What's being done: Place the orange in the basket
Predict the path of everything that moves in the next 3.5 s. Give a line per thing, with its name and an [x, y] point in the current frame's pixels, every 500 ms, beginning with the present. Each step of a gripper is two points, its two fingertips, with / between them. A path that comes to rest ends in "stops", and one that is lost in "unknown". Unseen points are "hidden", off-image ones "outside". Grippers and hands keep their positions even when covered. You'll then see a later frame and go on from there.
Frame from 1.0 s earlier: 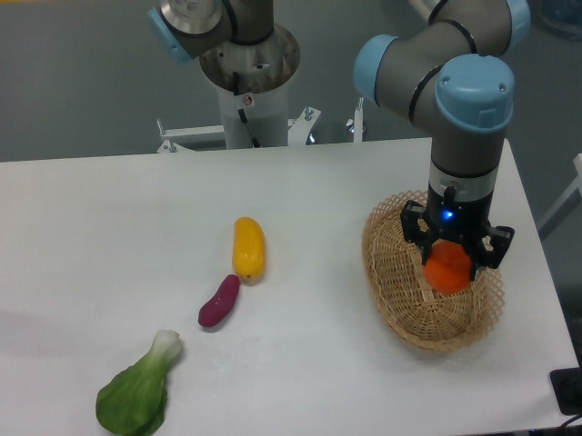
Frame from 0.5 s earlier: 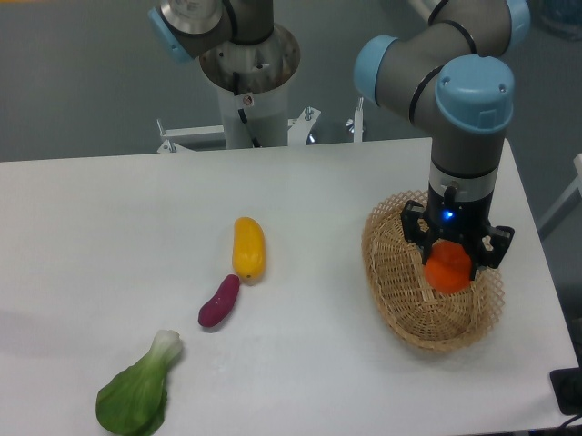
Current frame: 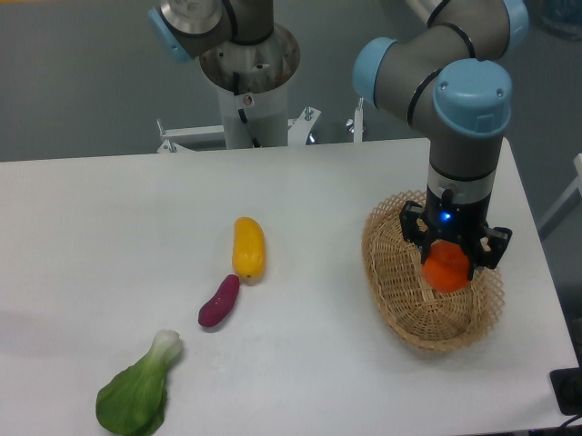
orange: [447, 267] [456, 268] [475, 289] [457, 304] [448, 309] [446, 314] stops
gripper: [463, 273]/[430, 262] [469, 272]/[436, 260] [493, 295]/[462, 285] [474, 308]/[444, 299] [463, 315]/[433, 307] [472, 316]/[421, 302] [481, 314]/[427, 300] [501, 309]/[444, 293]

